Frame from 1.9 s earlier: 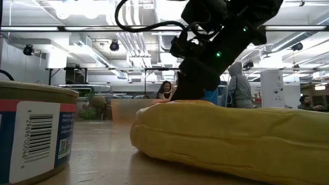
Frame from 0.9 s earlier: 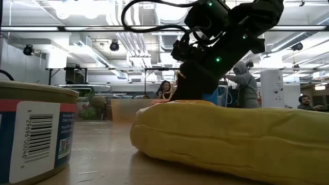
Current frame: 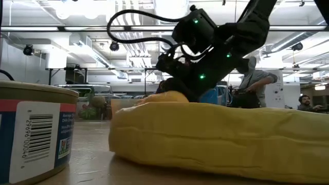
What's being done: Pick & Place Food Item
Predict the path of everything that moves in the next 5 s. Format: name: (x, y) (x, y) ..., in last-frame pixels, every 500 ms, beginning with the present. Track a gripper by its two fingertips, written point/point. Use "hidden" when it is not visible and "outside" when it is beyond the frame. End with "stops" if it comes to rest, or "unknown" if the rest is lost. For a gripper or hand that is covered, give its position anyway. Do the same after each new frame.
orange plush food toy: (156, 112) (156, 112) (155, 111) (155, 105) (155, 94) (155, 83) (154, 78) (154, 78) (153, 76) (153, 63) (155, 39)
robot's right gripper: (146, 125)/(154, 119) (144, 120)/(151, 115) (143, 119)/(150, 116) (141, 110)/(149, 109) (139, 82)/(147, 86) (139, 81)/(146, 85) (138, 81)/(146, 84) (138, 80)/(146, 84) (138, 80)/(146, 84) (136, 70)/(144, 75) (140, 30)/(146, 40)

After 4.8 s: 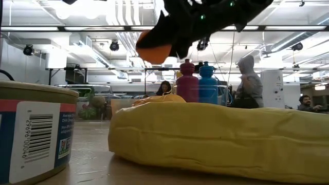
orange plush food toy: (154, 47) (156, 27) (157, 17) (156, 14) (155, 12) (155, 10) (155, 10) (155, 11) stops
robot's left gripper: outside outside (121, 14)/outside (135, 26)/outside (137, 25)/outside (146, 29)/outside (147, 29)/outside (151, 23)/(163, 2) stops
robot's right gripper: (138, 48)/(145, 55) (142, 15)/(147, 27) (141, 12)/(146, 24) (141, 11)/(145, 22) (140, 7)/(144, 18) (139, 4)/(144, 15) (139, 3)/(144, 15) (139, 4)/(144, 16) outside/(144, 16) (149, 6)/(153, 21) (175, 0)/(172, 16)

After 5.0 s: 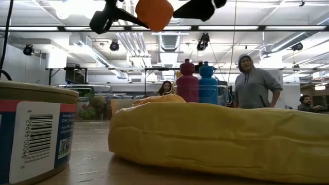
orange plush food toy: (154, 12) (141, 10) (118, 18) (100, 34) (89, 52) (83, 69) (84, 80) (82, 88) (77, 98) (76, 103) (76, 109)
robot's left gripper: (150, 24)/(163, 4) (143, 22)/(154, 2) (116, 23)/(128, 8) (88, 47)/(103, 39) (76, 61)/(91, 59) (78, 70)/(92, 70) (80, 81)/(93, 83) (75, 87)/(88, 90) (70, 100)/(83, 102) (70, 100)/(85, 102) (67, 100)/(88, 103)
robot's right gripper: (175, 0)/(172, 16) outside/(196, 4) outside/(203, 8) outside/(202, 12) (200, 8)/(200, 23) (198, 15)/(200, 28) (195, 10)/(197, 22) stops

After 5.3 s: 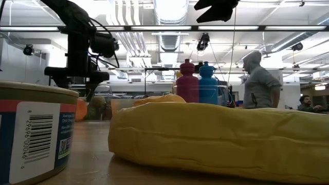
robot's left gripper: (66, 99)/(88, 102) (70, 85)/(91, 83) (87, 65)/(103, 54) (118, 25)/outside (133, 26)/outside (132, 33)/(101, 4) (152, 75)/(122, 57) (164, 90)/(136, 76) (167, 92)/(142, 84) (164, 98)/(138, 94) (161, 103)/(134, 101)
robot's right gripper: (195, 9)/(197, 21) (195, 9)/(197, 21) (195, 9)/(197, 21) (199, 5)/(198, 22) outside/(213, 20) outside/(217, 19) outside/(216, 20) stops

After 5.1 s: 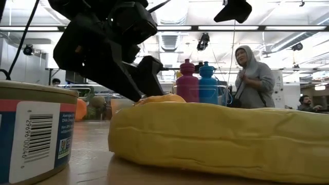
golden toy bread roll: (158, 112) (160, 113) (161, 113) (162, 113) (159, 87) (138, 36) (117, 35) (102, 49) (91, 68) (100, 82) (96, 97)
robot's left gripper: (162, 102)/(136, 100) (164, 119)/(138, 119) (164, 119)/(141, 118) (159, 119)/(147, 118) (158, 95)/(149, 92) (139, 47)/(137, 37) (117, 42)/(120, 33) (100, 54)/(108, 47) (86, 71)/(96, 68) (95, 83)/(105, 82) (95, 84)/(105, 84)

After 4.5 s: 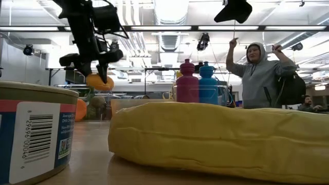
golden toy bread roll: (100, 82) (96, 97) (93, 112) stops
robot's left gripper: (95, 83)/(105, 82) (95, 84)/(105, 84) (93, 84)/(110, 83) (96, 72)/(113, 69) (98, 56)/(112, 51) (101, 43)/(107, 31) outside outside (147, 19)/outside (182, 45)/(142, 1) (170, 121)/(127, 120)

